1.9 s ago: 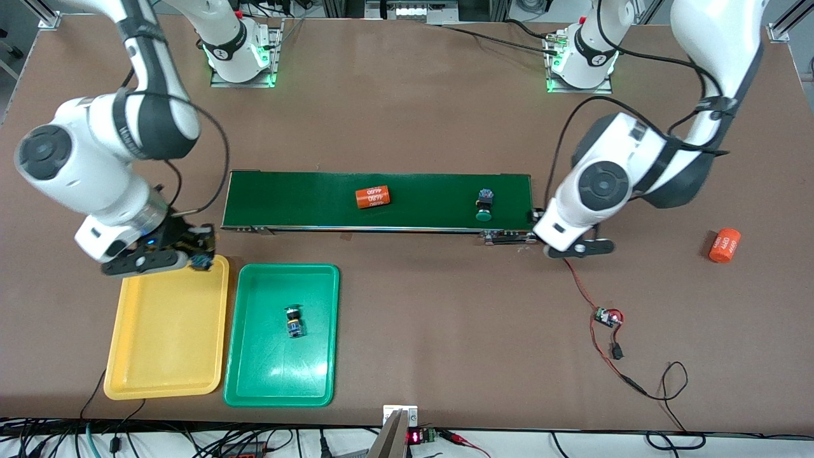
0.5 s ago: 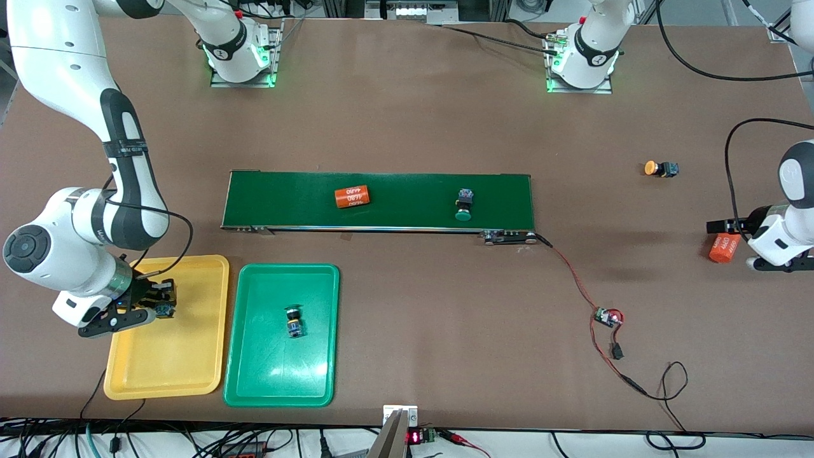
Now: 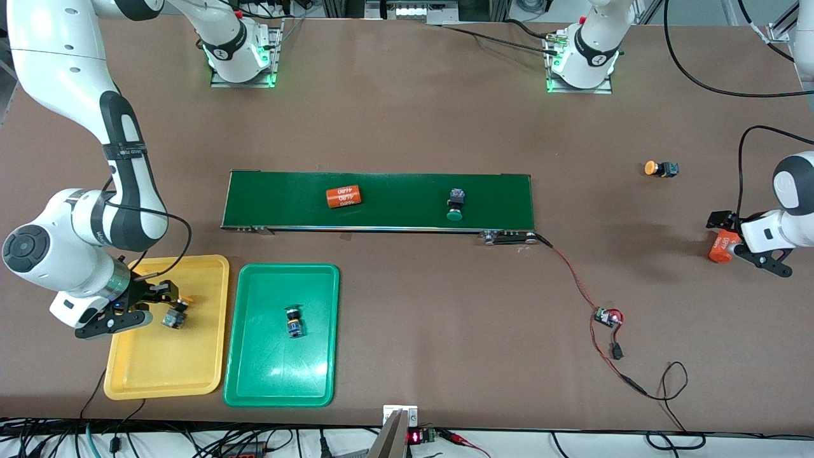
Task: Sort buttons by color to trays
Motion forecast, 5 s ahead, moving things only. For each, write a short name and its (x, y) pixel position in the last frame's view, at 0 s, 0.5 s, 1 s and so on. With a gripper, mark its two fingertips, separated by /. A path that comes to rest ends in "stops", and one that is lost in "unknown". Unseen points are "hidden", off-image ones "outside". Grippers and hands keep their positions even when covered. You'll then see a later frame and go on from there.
orange cylinder: (343, 196) (336, 196) (327, 196) (319, 196) (311, 196) (303, 196) (296, 196) (288, 196) (280, 196) (272, 196) (265, 196)
orange cylinder: (725, 246) (725, 246) (725, 246) (720, 248) (671, 251) (589, 231) (529, 210) (506, 194) (503, 191) (496, 197) (489, 198)
green push button: (455, 205) (448, 205) (439, 205) (431, 205) (423, 205) (415, 205) (408, 205) (400, 204) (392, 204) (384, 204) (377, 204)
robot's left gripper: (709, 225)/(742, 241) (719, 239)/(750, 262) (715, 236)/(744, 258) (714, 244)/(728, 256) (672, 246)/(683, 262) (586, 225)/(588, 244) (536, 205)/(533, 223) (505, 186)/(503, 204) (502, 183)/(500, 200) (513, 188)/(511, 220) (608, 211)/(624, 245)
robot's right gripper: (147, 309)/(174, 302) (141, 309)/(179, 300) (140, 269)/(178, 264) (145, 206)/(185, 203) (170, 181)/(209, 179) (215, 169)/(252, 170) (251, 176)/(289, 176) (260, 178)/(297, 180) stops

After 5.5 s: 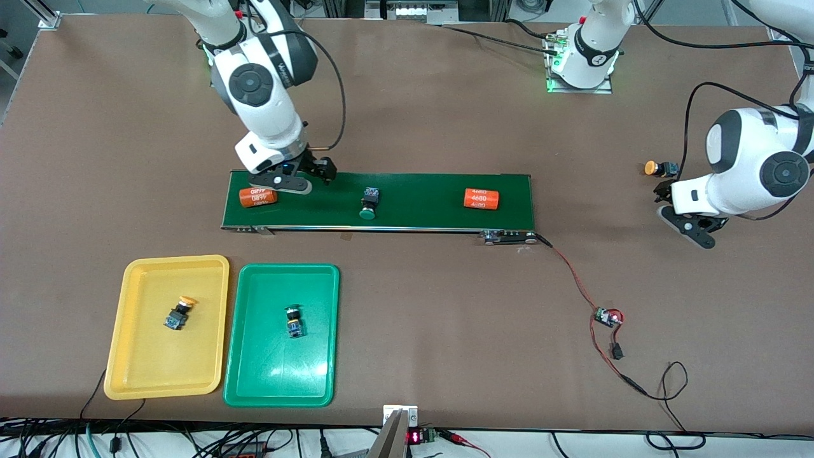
orange cylinder: (258, 196) (251, 196) (243, 196) (236, 196) (229, 197) (216, 204) (196, 224) hidden hidden hidden hidden
orange cylinder: (481, 198) (474, 198) (467, 198) (460, 198) (453, 198) (445, 198) (438, 198) (429, 198) (422, 198) (414, 198) (406, 197)
green push button: (369, 204) (362, 204) (355, 204) (348, 204) (342, 205) (331, 215) (298, 243) (243, 286) (245, 311) (264, 314) (273, 316)
yellow push button: (661, 168) (661, 168) (661, 168) (661, 168) (661, 168) (661, 168) (661, 168) (661, 168) (656, 168) (634, 166) (597, 169)
robot's left gripper: (659, 200)/(689, 222) (657, 190)/(679, 217) (656, 176)/(665, 208) (674, 161)/(676, 193) (666, 148)/(665, 180) (666, 155)/(664, 186) (664, 151)/(662, 181) (669, 153)/(667, 182) (670, 162)/(668, 175) (650, 154)/(649, 169) (603, 160)/(606, 176)
robot's right gripper: (291, 177)/(326, 183) (313, 181)/(348, 186) (322, 184)/(356, 190) (327, 187)/(360, 194) (333, 194)/(357, 199) (331, 206)/(345, 208) (291, 234)/(309, 234) (229, 279)/(247, 277) (236, 304)/(253, 301) (229, 307)/(262, 301) (219, 283)/(260, 277)

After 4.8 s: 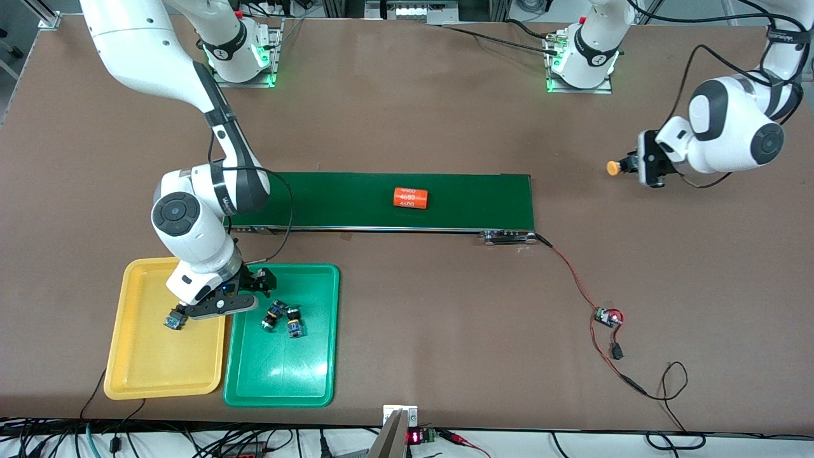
orange cylinder: (410, 197) (402, 197) (395, 197) (387, 197) (378, 197) (371, 197) (364, 197) (356, 197) (348, 197) (340, 197) (333, 197)
yellow push button: (623, 165) (570, 173) (522, 182) (487, 191) (464, 197) (456, 199) (447, 200) (439, 200) (431, 200) (423, 200) (415, 200)
robot's left gripper: (628, 156)/(629, 171) (572, 165)/(577, 180) (520, 162)/(531, 175) (479, 173)/(492, 182) (456, 184)/(470, 191) (447, 182)/(477, 198) (546, 199)/(582, 207) (655, 199)/(698, 201) (682, 176)/(731, 179) (683, 168)/(732, 168) (684, 168)/(733, 167)
robot's right gripper: (226, 301)/(265, 294) (229, 251)/(270, 247) (235, 198)/(277, 195) (244, 192)/(283, 191) (255, 188)/(293, 189) (261, 188)/(298, 188) (259, 189)/(296, 189) (254, 190)/(290, 192) (232, 191)/(269, 193) (214, 176)/(251, 179) (245, 177)/(280, 181)

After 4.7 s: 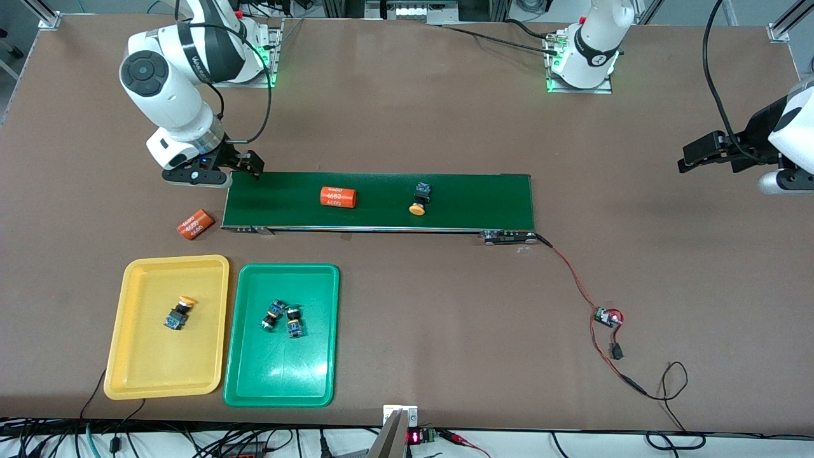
orange cylinder: (337, 197) (331, 197) (323, 197) hidden hidden hidden hidden (282, 196) (278, 196) (271, 196) (263, 196)
yellow push button: (420, 200) (412, 200) (406, 200) (398, 199) (389, 199) (382, 198) (375, 198) (367, 198) (360, 198) (352, 198) (345, 198)
robot's left gripper: (681, 168)/(730, 168) (692, 167)/(741, 166) (706, 163)/(760, 161) (709, 162)/(763, 159) (712, 164)/(764, 161) (710, 169)/(762, 166) (709, 169)/(762, 166) (708, 169)/(760, 166) (707, 169)/(759, 166) (700, 170)/(751, 168) (674, 172)/(724, 172)
robot's right gripper: (219, 175)/(255, 178) (255, 178)/(290, 182) (265, 183)/(299, 187) (286, 186)/(320, 190) (295, 191)/(329, 195) (299, 195)/(334, 199) (304, 195)/(338, 198) (307, 198)/(342, 201) stops

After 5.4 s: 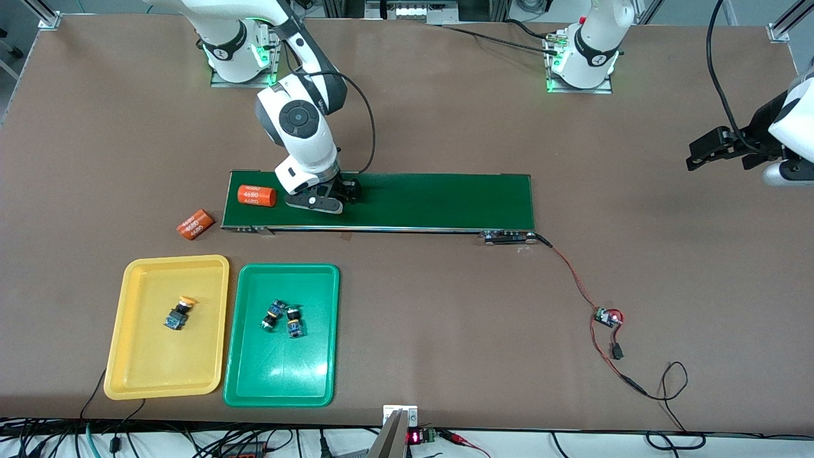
orange cylinder: (257, 196) (249, 196) (242, 196) (235, 195) (229, 195) hidden hidden (198, 183) stops
yellow push button: (338, 198) hidden hidden hidden hidden hidden hidden (190, 321) (209, 329) stops
robot's right gripper: (317, 195)/(349, 200) (330, 199)/(347, 202) (304, 213)/(320, 216) (222, 269)/(240, 269) (210, 308)/(227, 305) (212, 312)/(229, 309) (185, 315)/(202, 311) (178, 315)/(197, 310) (166, 315)/(200, 308) (156, 304)/(196, 296) (104, 242)/(149, 234)

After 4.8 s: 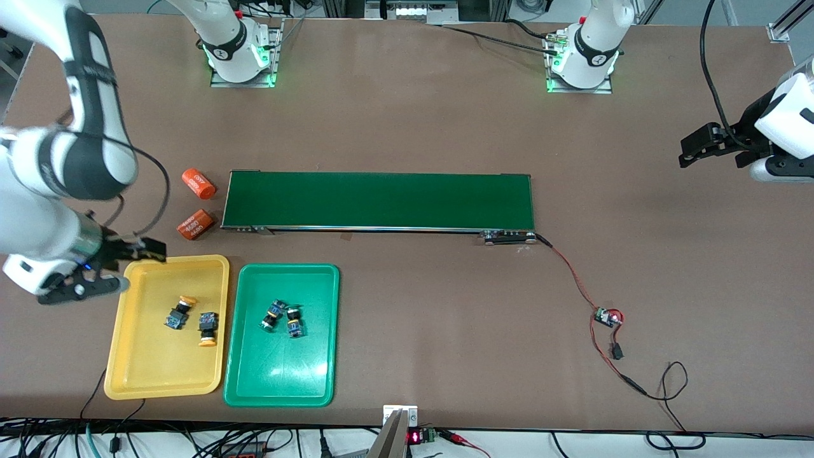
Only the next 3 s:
robot's right gripper: (119, 267)/(162, 259) (80, 199)/(129, 191) (78, 151)/(127, 142) (87, 156)/(134, 151) (79, 158)/(126, 154) (67, 161)/(114, 158) (53, 165)/(102, 163)

